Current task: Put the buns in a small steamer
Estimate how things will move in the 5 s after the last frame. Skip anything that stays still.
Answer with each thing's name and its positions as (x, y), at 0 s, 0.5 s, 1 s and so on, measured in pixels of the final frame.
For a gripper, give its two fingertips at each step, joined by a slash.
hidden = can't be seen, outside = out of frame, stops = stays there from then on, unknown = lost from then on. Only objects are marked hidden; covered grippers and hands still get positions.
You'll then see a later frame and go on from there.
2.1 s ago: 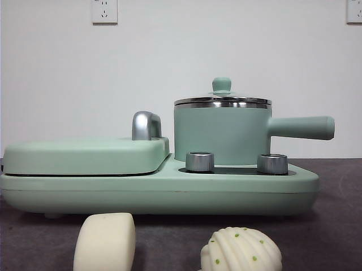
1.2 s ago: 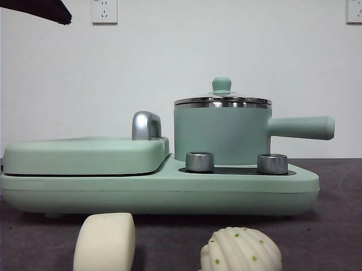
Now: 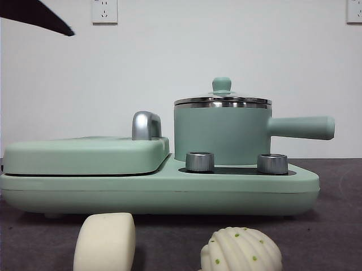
glass lid with green knob: (223, 95) (223, 95) (223, 95) (223, 95) (223, 95) (223, 95) (190, 71) (137, 32) (84, 33) stops
plain white steamed bun: (105, 245) (105, 245) (105, 245) (105, 245) (105, 245) (105, 245) (105, 245) (105, 245) (105, 245) (114, 239) (142, 106)
left gripper: (70, 36)/(74, 34) (120, 50)/(151, 15) (173, 69)/(205, 42) (205, 84)/(238, 68) (210, 90)/(233, 81) (214, 91)/(231, 88) (181, 65)/(197, 62) (129, 23)/(144, 20) (76, 24)/(93, 21) stops
right gripper: outside outside outside outside outside outside outside (164, 0)/(223, 59) (41, 203)/(151, 215) (94, 245)/(136, 241) (130, 99)/(160, 102)

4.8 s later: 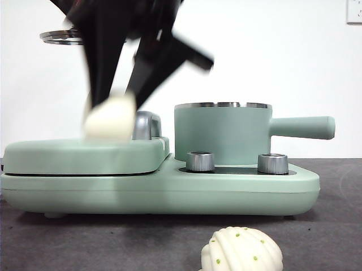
plain white steamed bun: (110, 117) (198, 87) hidden hidden hidden hidden hidden hidden hidden hidden hidden
twisted bun with green specks: (241, 254) (241, 254) (241, 254) (241, 254) (241, 254) (241, 254) (241, 254) (241, 254) (224, 205) (226, 74) hidden
right gripper: (95, 108)/(130, 112) (190, 84)/(211, 84) (210, 112)/(224, 112) (195, 116)/(227, 123) (185, 59)/(224, 76) (228, 49)/(268, 68) (254, 171)/(304, 167) (220, 250)/(270, 235) (207, 196)/(239, 192) (216, 64)/(237, 65) (237, 103)/(250, 103)

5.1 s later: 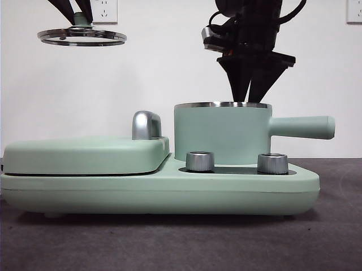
glass lid with green knob: (82, 33) (82, 33) (92, 32) (118, 28) (173, 13) (208, 46) (219, 81) (225, 89) (222, 89) (223, 94) (223, 95)
left gripper: (75, 25)/(90, 23) (75, 25)/(90, 23) (84, 23)/(100, 20) (110, 17)/(126, 14) (160, 4)/(180, 3) (196, 37)/(216, 33) (208, 72)/(227, 68) (214, 81)/(231, 76) (211, 82)/(228, 77) (213, 90)/(230, 86) (213, 91)/(231, 87)
right gripper: (240, 111)/(251, 112) (233, 112)/(245, 113) (225, 111)/(249, 113) outside outside outside outside outside outside outside outside

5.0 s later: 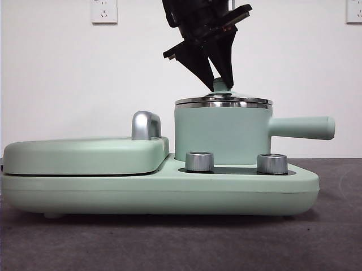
left gripper: (214, 91)/(231, 88) (194, 78)/(235, 60) outside outside outside outside outside outside outside outside outside

